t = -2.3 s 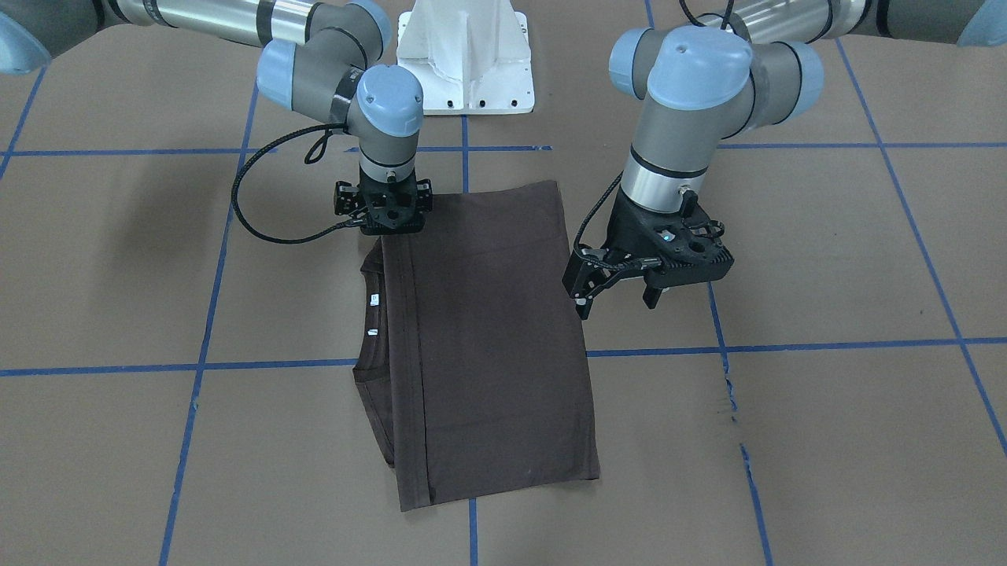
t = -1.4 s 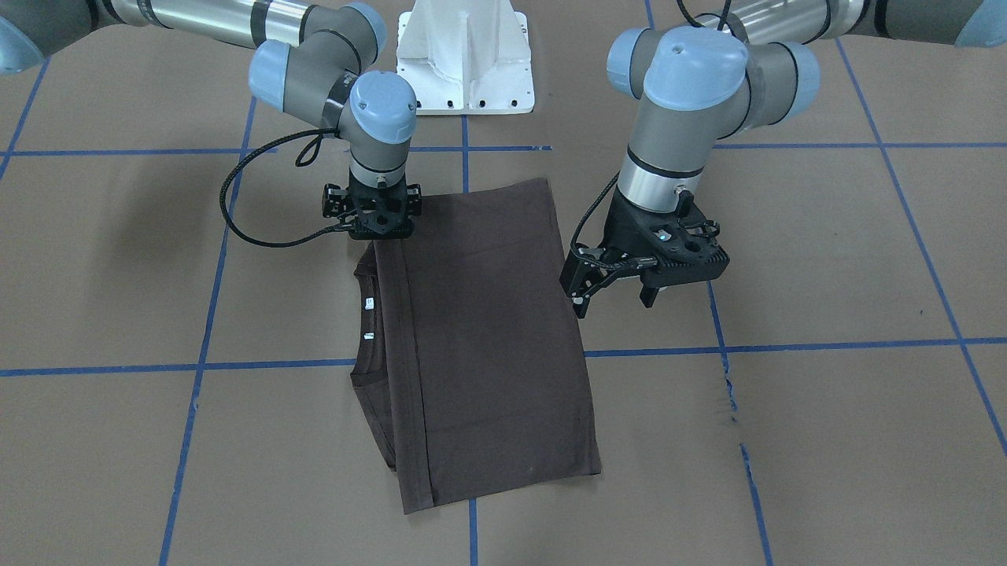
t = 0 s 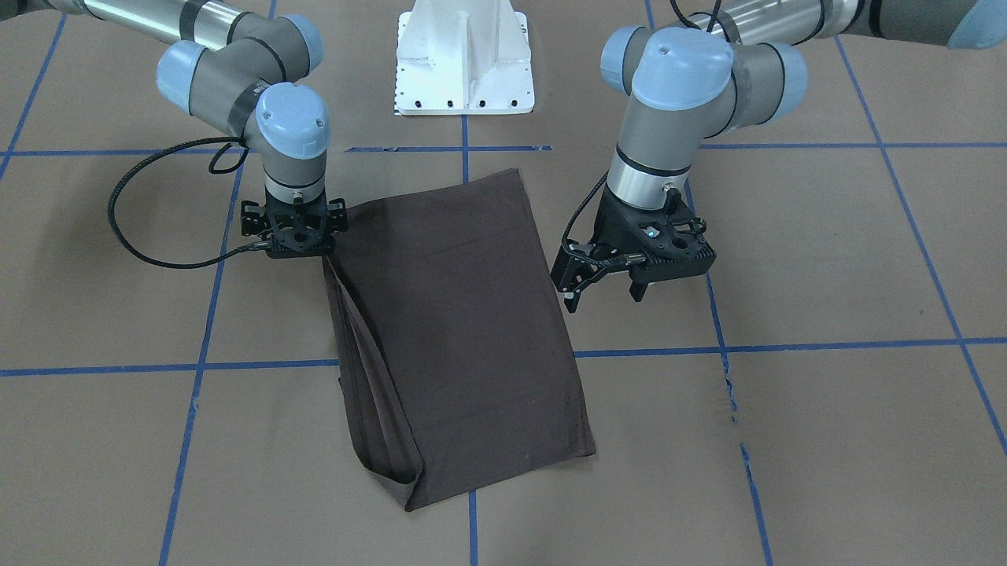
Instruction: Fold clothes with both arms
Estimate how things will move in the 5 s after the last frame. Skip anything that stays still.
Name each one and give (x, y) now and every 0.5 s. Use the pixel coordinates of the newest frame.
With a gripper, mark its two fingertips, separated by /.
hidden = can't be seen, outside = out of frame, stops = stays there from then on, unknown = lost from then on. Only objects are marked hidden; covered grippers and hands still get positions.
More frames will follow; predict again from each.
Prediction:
robot's left gripper: (632, 300)/(571, 309) (632, 300)/(571, 308) (631, 295)/(569, 303) (622, 281)/(558, 284) (618, 272)/(553, 273) (617, 265)/(551, 264) stops
robot's right gripper: (326, 240)/(270, 243) (359, 266)/(299, 273) (396, 316)/(336, 327) (390, 348)/(332, 362) (389, 346)/(332, 360) (391, 341)/(335, 356) (385, 345)/(328, 359) (383, 348)/(326, 362) (380, 348)/(322, 362) (373, 350)/(315, 364) (358, 358)/(298, 373)

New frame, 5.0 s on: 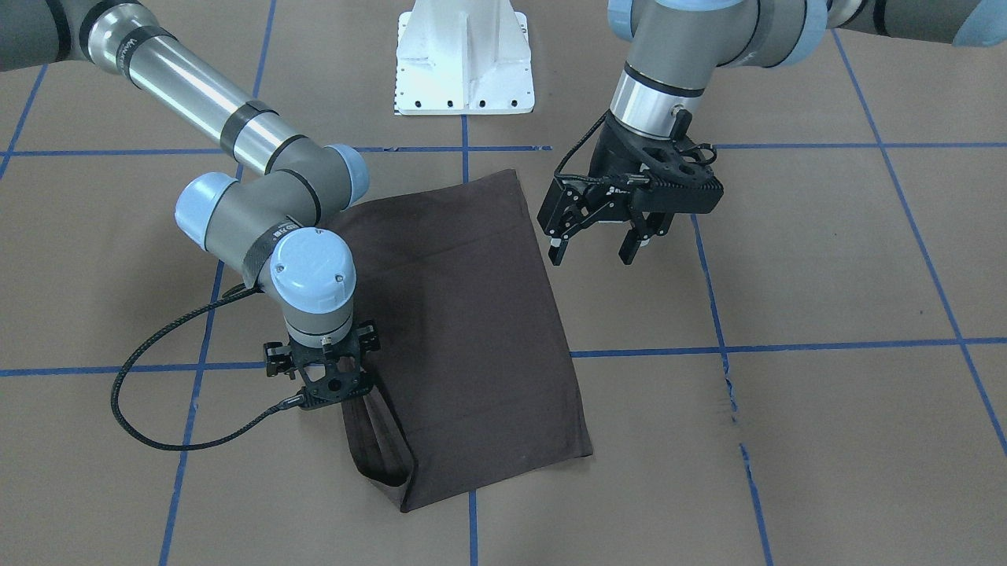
robot's left gripper: (622, 262)/(556, 262) (621, 261)/(555, 261) (616, 236)/(556, 239) (562, 177)/(520, 193) (539, 164)/(504, 182) (529, 172)/(495, 190) (525, 171)/(494, 188) (523, 175)/(494, 191) (520, 178)/(494, 193) (515, 181)/(498, 191) (511, 178)/(510, 178)
robot's right gripper: (356, 358)/(297, 374) (293, 381)/(229, 400) (301, 372)/(233, 395) (331, 299)/(265, 318) (355, 256)/(291, 273) (358, 252)/(295, 269) (357, 252)/(294, 269) (357, 253)/(294, 269) stops

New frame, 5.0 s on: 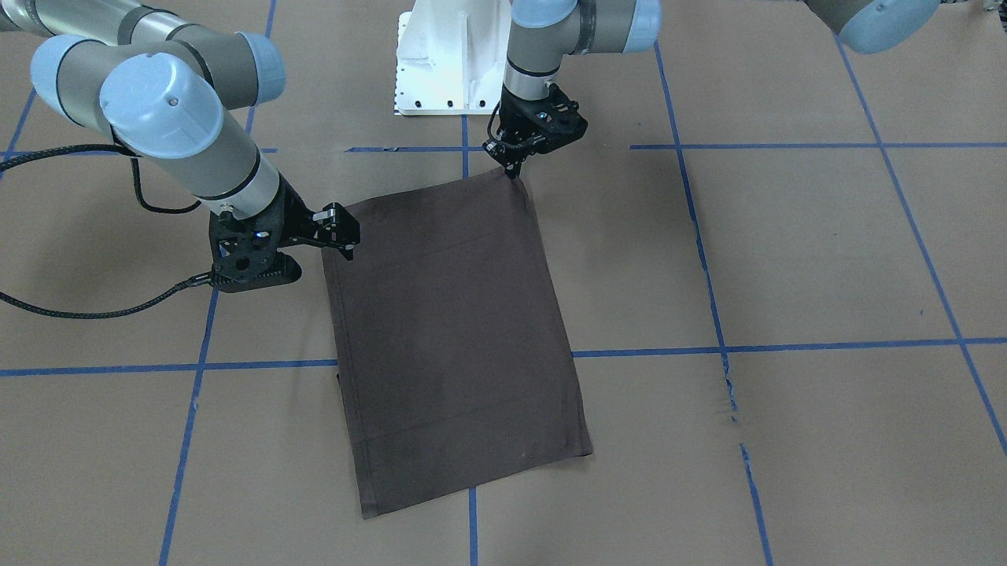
dark brown shirt: (453, 338) (455, 336) (456, 333) (456, 333) (456, 333) (457, 330) (458, 322) (459, 315) (462, 304) (469, 291) (476, 278)
robot's left gripper: (512, 177)/(511, 177) (522, 172)/(522, 172) (522, 172)/(522, 172) (521, 171)/(520, 171) (521, 171)/(520, 171) (522, 171)/(521, 172) (522, 172)/(522, 172) (523, 169)/(523, 169) (526, 133)/(525, 133) (522, 99)/(521, 99) (537, 131)/(536, 131)
robot's right gripper: (349, 254)/(287, 265) (369, 228)/(313, 222) (391, 213)/(345, 194) (381, 211)/(339, 190) (381, 212)/(340, 190) (376, 210)/(352, 198) (365, 205)/(364, 204) (370, 200)/(369, 199) (386, 166)/(384, 166) (402, 135)/(400, 134) (396, 186)/(395, 186)

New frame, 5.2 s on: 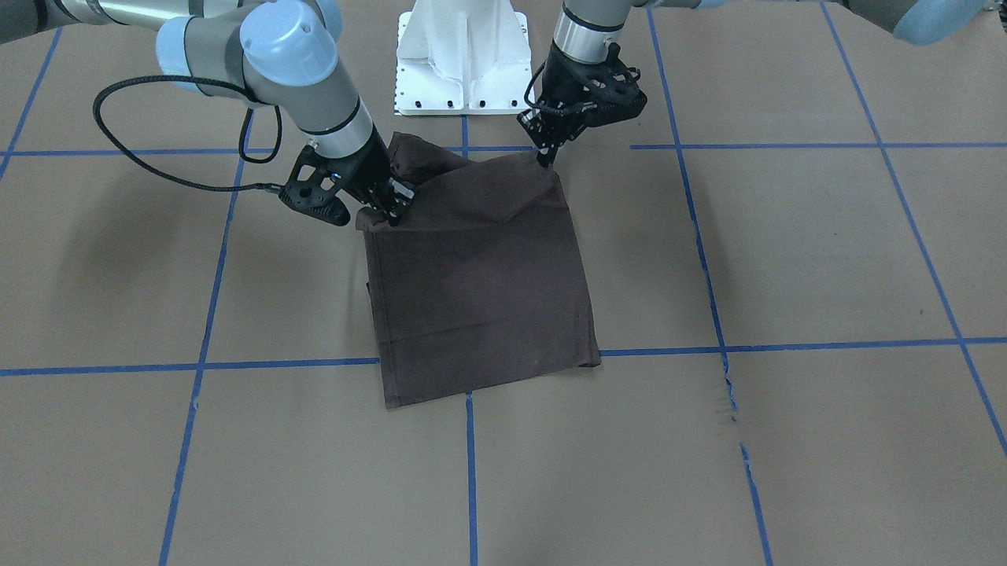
dark brown shirt: (478, 274) (480, 291) (481, 308) stops
robot's left gripper: (544, 166)/(543, 166) (580, 326)/(578, 327) (636, 391)/(605, 404) (630, 371)/(579, 385) (581, 352)/(551, 359) (577, 338)/(570, 340) (571, 324)/(558, 327) (576, 322)/(560, 327) (578, 329)/(562, 333) (578, 338)/(561, 343) (570, 342)/(569, 343)
robot's right gripper: (398, 221)/(396, 221) (413, 346)/(410, 345) (413, 389)/(377, 377) (441, 374)/(384, 360) (440, 373)/(382, 360) (437, 374)/(379, 360) (431, 375)/(374, 361) (430, 376)/(373, 362) (426, 377)/(369, 362) stops

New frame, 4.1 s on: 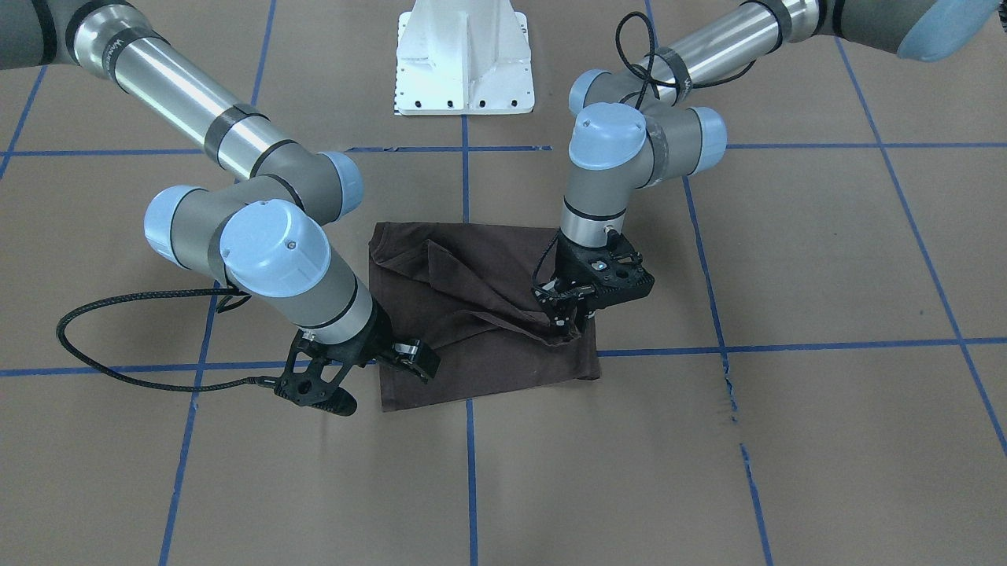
dark brown shirt: (481, 311) (483, 314) (484, 316) (493, 325) (516, 344) stops
robot's left gripper: (578, 331)/(562, 335) (578, 339)/(561, 343) (571, 343)/(570, 343) (611, 373)/(610, 373) (641, 396)/(638, 397) (665, 398)/(616, 408) (693, 381)/(631, 389) (702, 377)/(640, 386) stops
robot's right gripper: (426, 377)/(369, 363) (424, 377)/(368, 363) (421, 377)/(365, 363) (420, 377)/(364, 362) (419, 373)/(363, 359) (456, 335)/(399, 332) (503, 286)/(449, 295) (510, 279)/(467, 294) (502, 297)/(473, 308) (501, 297)/(478, 305) (481, 313)/(480, 313)

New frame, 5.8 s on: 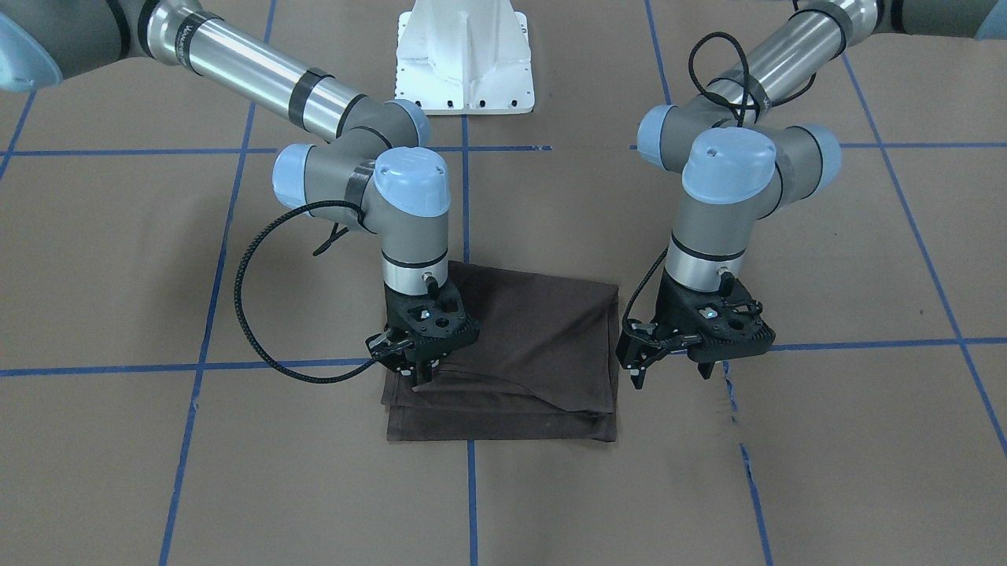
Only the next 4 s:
robot's left gripper: (701, 377)/(638, 385) (720, 382)/(656, 390) (861, 354)/(790, 350) outside outside outside outside outside outside
robot's right gripper: (427, 379)/(414, 383) (421, 386)/(367, 403) (202, 359)/(118, 381) outside outside outside outside outside outside

